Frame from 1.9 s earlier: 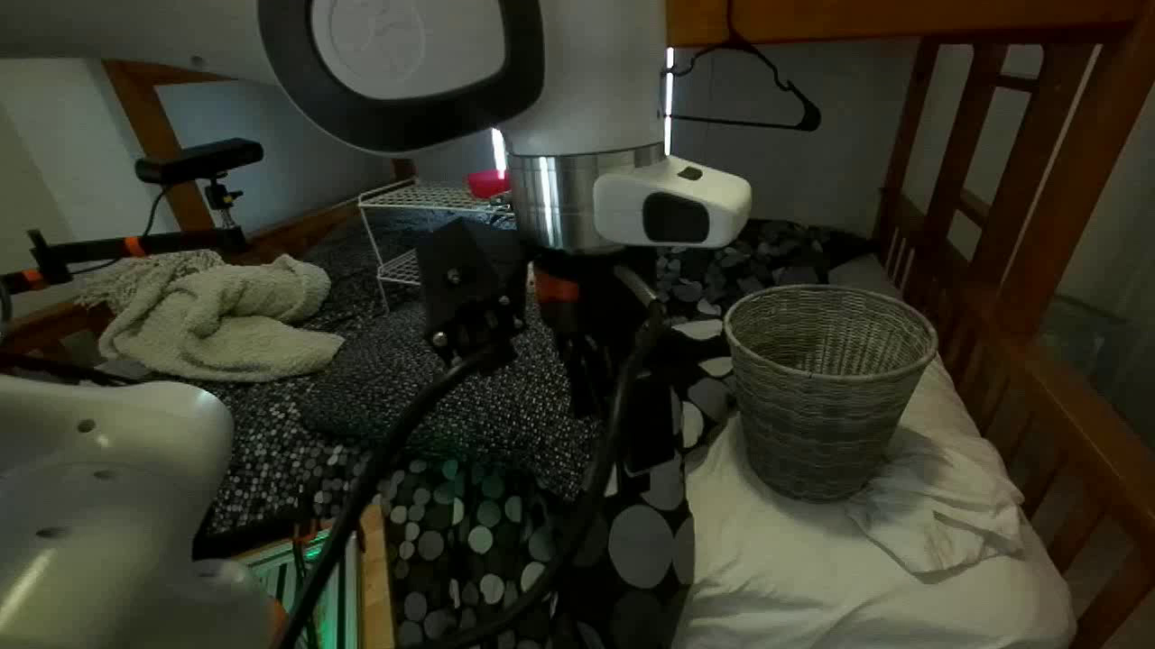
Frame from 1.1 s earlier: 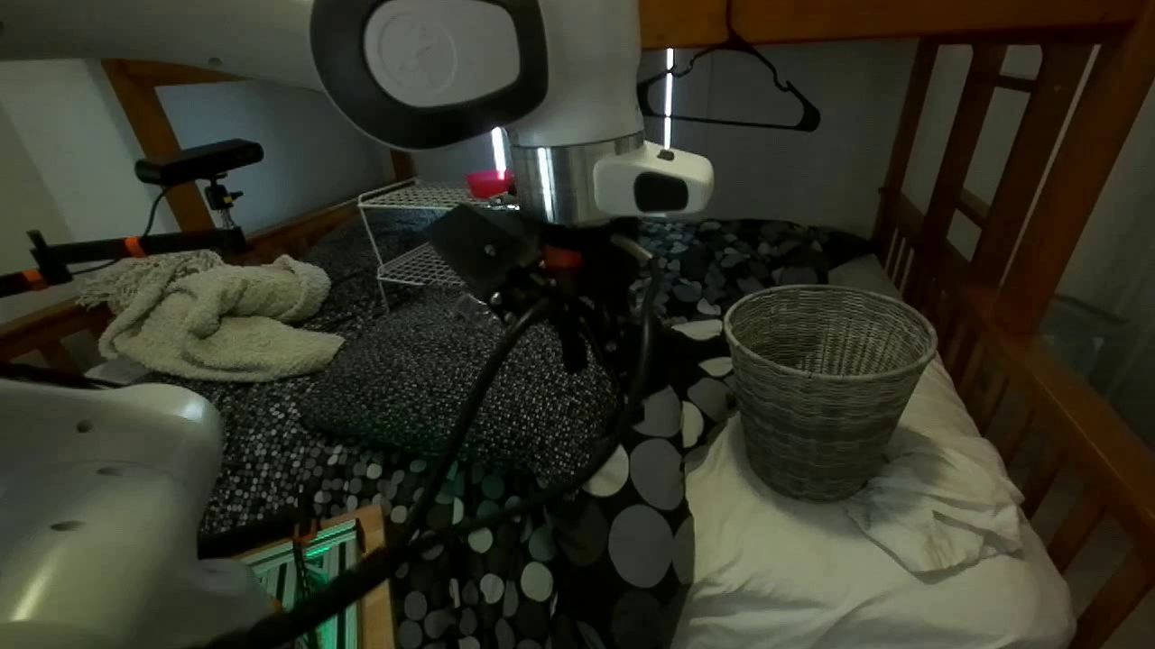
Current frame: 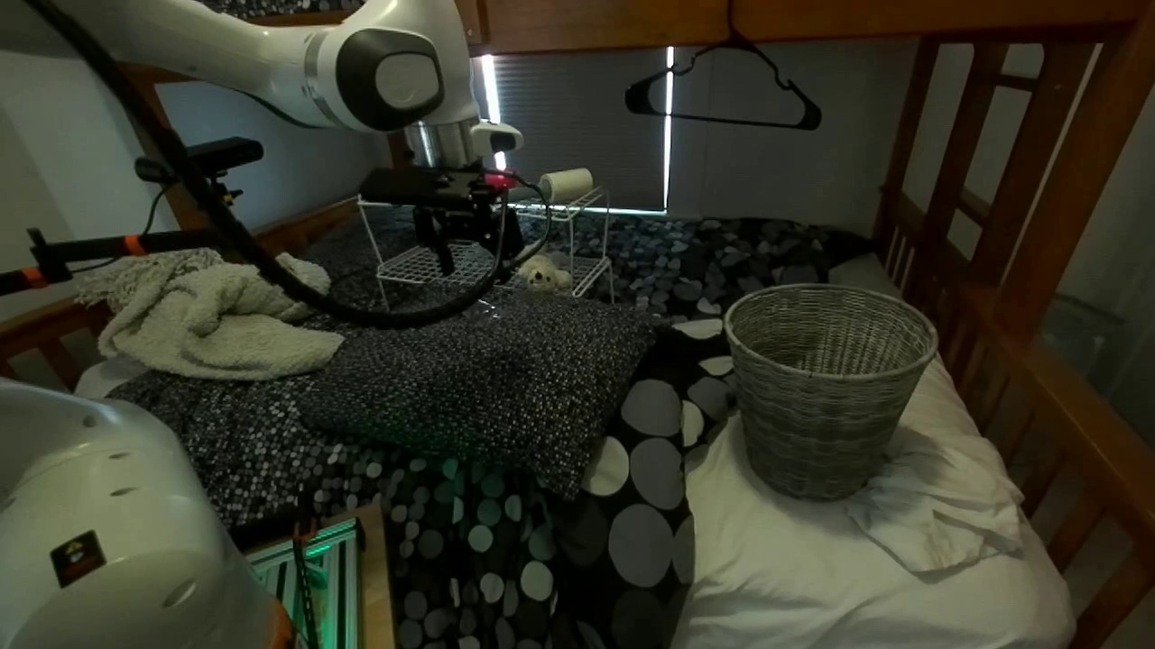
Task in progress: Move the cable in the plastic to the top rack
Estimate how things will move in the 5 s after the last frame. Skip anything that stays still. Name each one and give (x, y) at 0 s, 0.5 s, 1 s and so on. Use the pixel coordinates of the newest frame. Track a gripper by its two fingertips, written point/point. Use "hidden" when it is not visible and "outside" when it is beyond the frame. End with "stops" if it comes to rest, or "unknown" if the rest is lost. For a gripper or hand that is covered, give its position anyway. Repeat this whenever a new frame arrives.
gripper: (506, 283)/(454, 277) (508, 274)/(456, 274) (487, 294)/(439, 299) (496, 313)/(466, 320) (496, 306)/(479, 312) (516, 298)/(516, 299) (517, 296)/(490, 299) (493, 300)/(450, 305) (503, 311)/(467, 319) (489, 317)/(471, 319) (500, 307)/(494, 308)

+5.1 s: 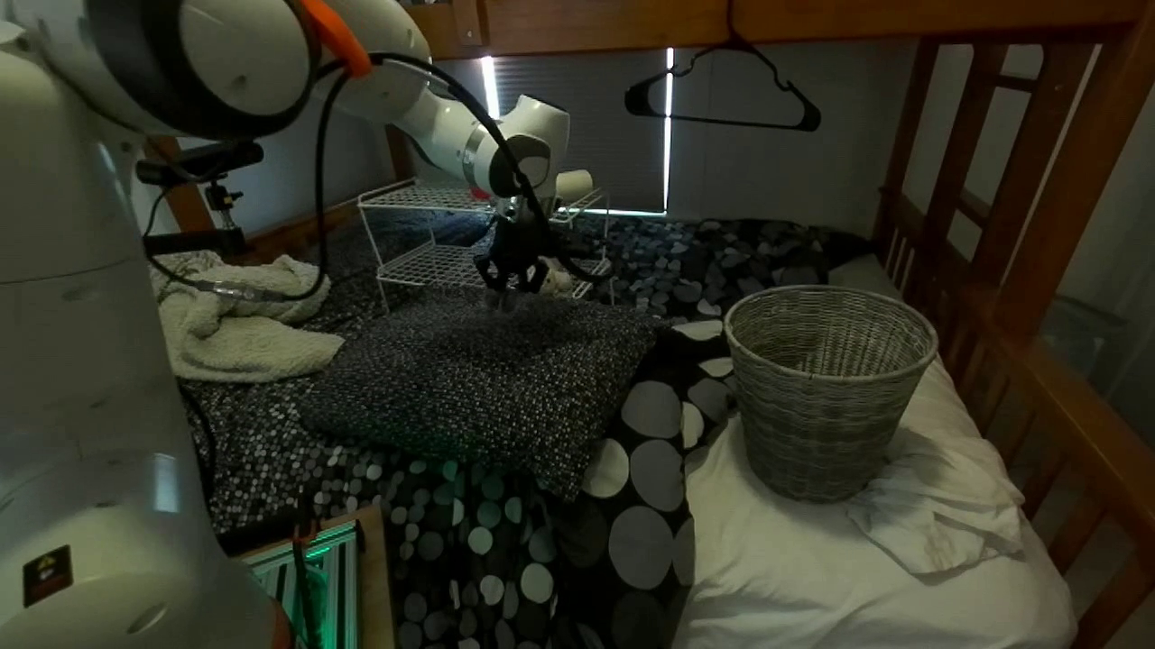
cable in clear plastic bag: (500, 297) (512, 242) (501, 214) (484, 199) (465, 191) stops
gripper: (507, 307)/(500, 307) (512, 262)/(504, 261) (504, 210)/(497, 209) (496, 215)/(490, 215) (466, 191)/(460, 191) (467, 189)/(462, 190) (465, 183)/(460, 184) (450, 178)/(445, 179) (471, 176)/(450, 181) (435, 155)/(399, 164) (383, 142)/(343, 147)

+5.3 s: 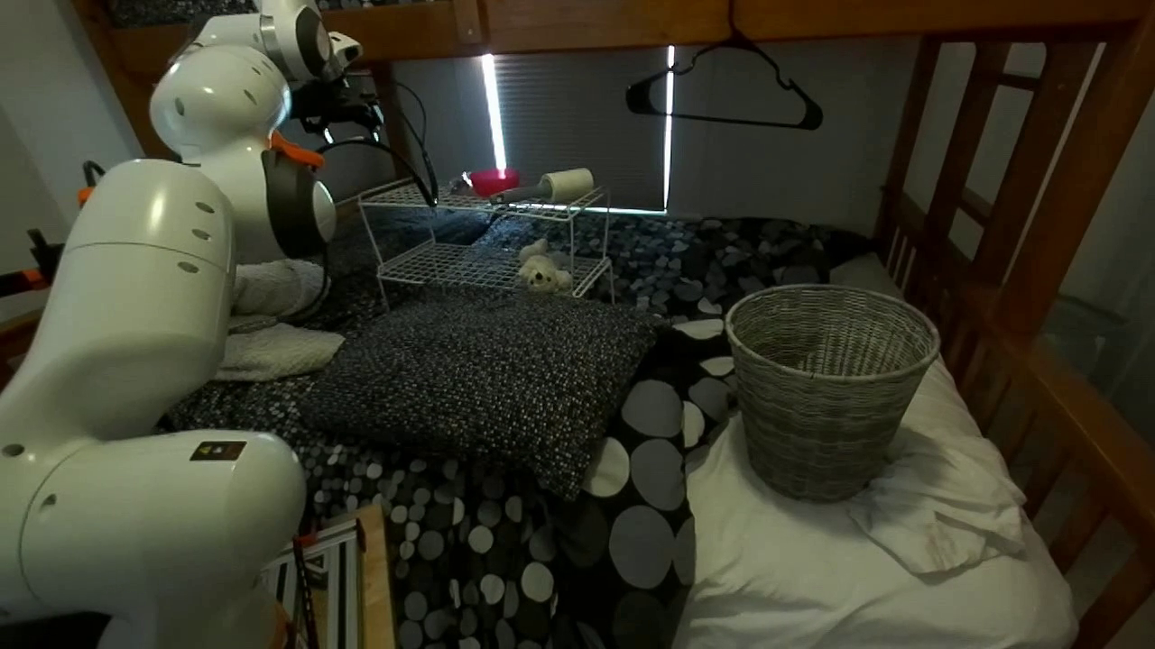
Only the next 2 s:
gripper: (378, 139)/(338, 144) (382, 140)/(342, 142) (358, 123)/(320, 122) (362, 120)/(324, 119) (320, 67)/(276, 64)

